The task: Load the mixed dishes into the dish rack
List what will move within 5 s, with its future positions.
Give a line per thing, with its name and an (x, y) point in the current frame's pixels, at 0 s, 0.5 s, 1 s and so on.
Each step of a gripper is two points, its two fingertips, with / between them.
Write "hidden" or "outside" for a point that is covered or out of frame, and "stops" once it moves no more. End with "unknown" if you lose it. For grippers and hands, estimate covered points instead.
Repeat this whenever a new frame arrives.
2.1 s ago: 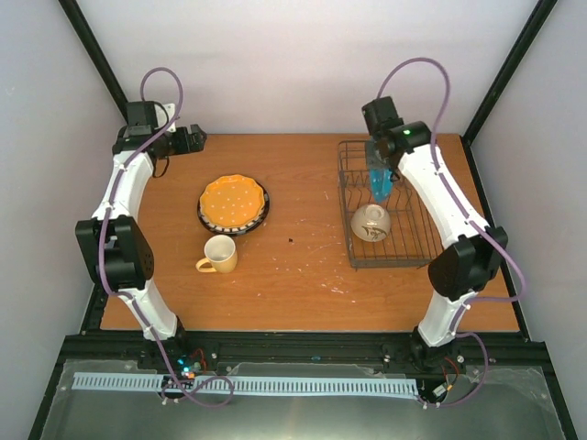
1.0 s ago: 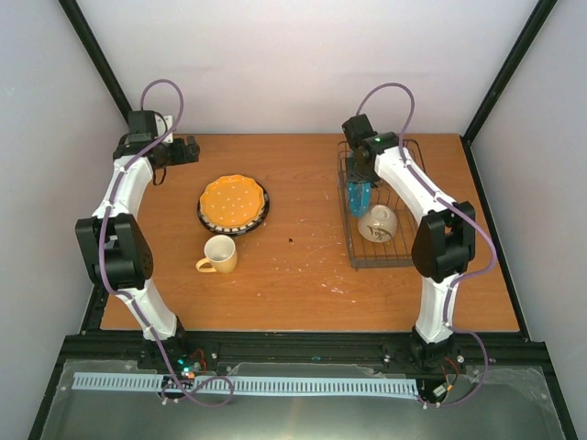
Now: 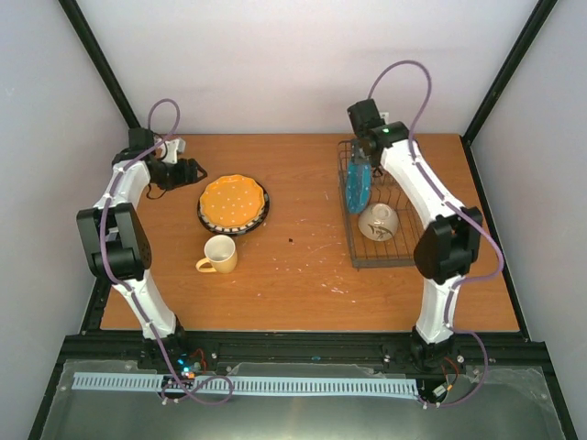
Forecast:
orange dotted plate: (232, 201) (233, 201) (237, 201) (241, 202) (239, 187) (241, 177) (243, 170) (246, 162) (304, 121) (389, 107) (393, 157)
robot's left gripper: (189, 180)/(206, 175) (199, 203)/(212, 198) (208, 207)/(218, 205) (213, 207)/(214, 207) (211, 187)/(212, 186) (212, 175)/(213, 175) (213, 171)/(214, 171) (214, 160)/(217, 159) (176, 147)/(206, 143) (156, 142)/(189, 135) (156, 146)/(188, 139)
robot's right gripper: (365, 154)/(395, 153) (375, 111)/(408, 116) (367, 114)/(399, 118) (360, 115)/(391, 119) (296, 118)/(316, 119) (272, 163)/(286, 166) (259, 163)/(271, 168) (254, 165)/(256, 167) (291, 125)/(294, 127) (425, 109)/(433, 110) (398, 157)/(404, 157)

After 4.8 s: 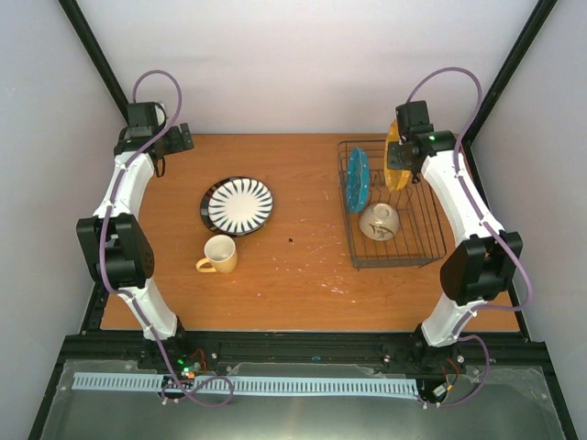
orange dotted plate: (397, 154) (386, 160) (382, 163) (381, 165) (376, 180) stops
beige floral bowl: (379, 222) (379, 222) (379, 222) (379, 222) (399, 236) stops
robot's left gripper: (156, 142)/(188, 135) (155, 151)/(187, 145) (153, 154)/(186, 147) (153, 155)/(186, 149) (152, 155)/(185, 149) (153, 157)/(186, 152) (182, 175)/(204, 169) (203, 200)/(214, 196) (209, 208)/(218, 205) (220, 208)/(221, 208) (220, 208)/(220, 208)
robot's right gripper: (403, 157)/(410, 157) (391, 161)/(397, 161) (387, 165)/(393, 165) (384, 166)/(390, 166) (378, 184)/(383, 183) (378, 183)/(397, 180) (387, 147)/(411, 146) (396, 113)/(423, 115) (392, 111)/(418, 112) (388, 112)/(414, 113) (312, 129)/(332, 125)

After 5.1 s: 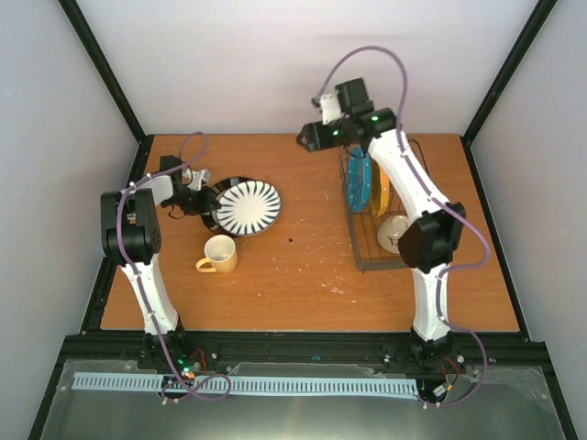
white plate with dark stripes: (248, 208) (243, 206) (245, 201) (250, 194) (255, 178) (371, 107) (414, 120) (404, 159) (399, 162) (403, 162) (409, 169)
robot's left gripper: (219, 208)/(220, 207) (214, 202)/(215, 202) (217, 197)/(218, 196) (222, 190)/(222, 190) (219, 182)/(236, 177) (166, 125)/(198, 120) (161, 138)/(192, 131) (161, 149)/(192, 141) (158, 155)/(189, 147) stops
robot's right gripper: (299, 141)/(318, 137) (285, 195)/(301, 194) (273, 210)/(289, 211) (265, 201)/(279, 204) (264, 181)/(266, 181) (369, 84)/(372, 84) (417, 139)/(421, 139) (412, 166)/(415, 166) (403, 168)/(406, 168) (416, 165)/(420, 165) (416, 172)/(420, 172)

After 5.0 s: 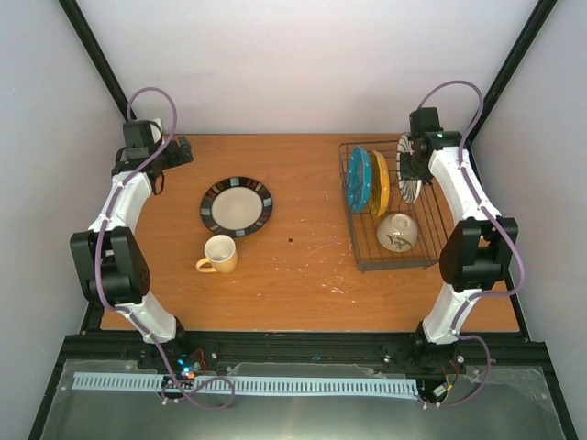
white plate with dark stripes: (409, 169) (407, 165) (405, 161) (404, 157) (401, 176) (398, 183) (399, 179) stops
dark-rimmed cream plate: (236, 206) (236, 206) (236, 206) (236, 206) (236, 206) (236, 206) (236, 206) (236, 206) (236, 206) (242, 208) (243, 177)
robot's left gripper: (158, 154)/(189, 146) (159, 154)/(190, 146) (159, 154)/(190, 146) (160, 154)/(190, 146) (160, 155)/(191, 147) (161, 155)/(191, 147) (164, 160)/(193, 152) (189, 201)/(213, 192) (203, 204)/(214, 200) (216, 205)/(217, 205) (212, 174)/(213, 173)
robot's right gripper: (416, 173)/(420, 172) (420, 157)/(424, 157) (418, 160)/(421, 160) (412, 162)/(416, 162) (407, 183)/(410, 182) (392, 181)/(409, 180) (402, 148)/(423, 147) (417, 121)/(442, 121) (415, 122)/(439, 122) (409, 126)/(433, 125) (360, 118)/(378, 117)

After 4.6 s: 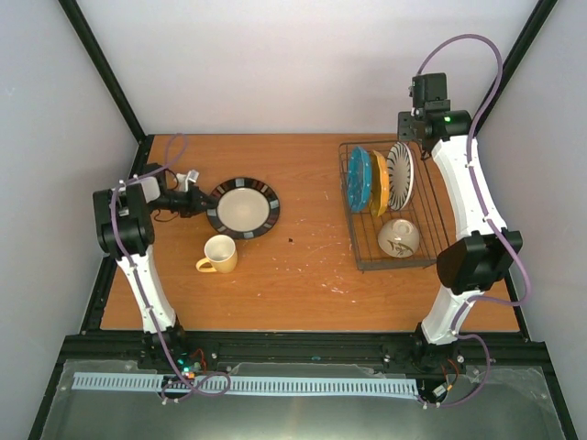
dark-rimmed cream plate: (243, 208) (243, 167) (247, 134) (266, 139) (278, 127) (360, 84) (426, 106) (433, 139) (427, 154) (422, 165) (417, 171)
robot's left gripper: (217, 205)/(217, 205) (209, 157)/(209, 156) (217, 132)/(218, 132) (236, 134)/(236, 134) (238, 130)/(245, 125) (195, 121)/(219, 116) (190, 134)/(214, 128) (191, 137)/(215, 131) (192, 145)/(216, 138) stops
robot's right gripper: (407, 126)/(430, 126) (332, 123)/(348, 122) (298, 141)/(308, 144) (287, 142)/(294, 146) (284, 141)/(285, 142) (384, 90)/(387, 91) (444, 119)/(447, 119) (453, 145)/(457, 145) (440, 159)/(444, 159) (434, 168)/(437, 167) (427, 172)/(430, 172)

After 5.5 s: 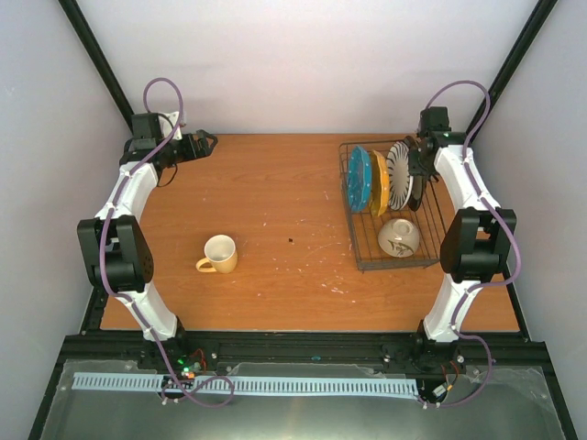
yellow mug: (218, 255) (218, 255) (218, 255) (218, 255) (218, 255) (218, 253) (221, 231) (232, 173) (238, 141) (237, 124) (236, 126)
robot's left gripper: (191, 147)/(216, 140) (192, 154)/(217, 148) (188, 167)/(215, 175) (191, 216)/(211, 236) (198, 226)/(215, 247) (201, 229)/(218, 248) (215, 230)/(217, 232) (225, 156)/(227, 156) (228, 138)/(228, 137) (231, 127)/(231, 126) (230, 129)/(231, 128)
robot's right gripper: (419, 169)/(434, 168) (438, 129)/(461, 131) (326, 154)/(346, 147) (289, 204)/(305, 194) (287, 215)/(303, 204) (291, 214)/(307, 203) (297, 210)/(313, 199) (305, 168)/(317, 166) (291, 156)/(297, 162) (275, 143)/(274, 151) (266, 133)/(263, 141)

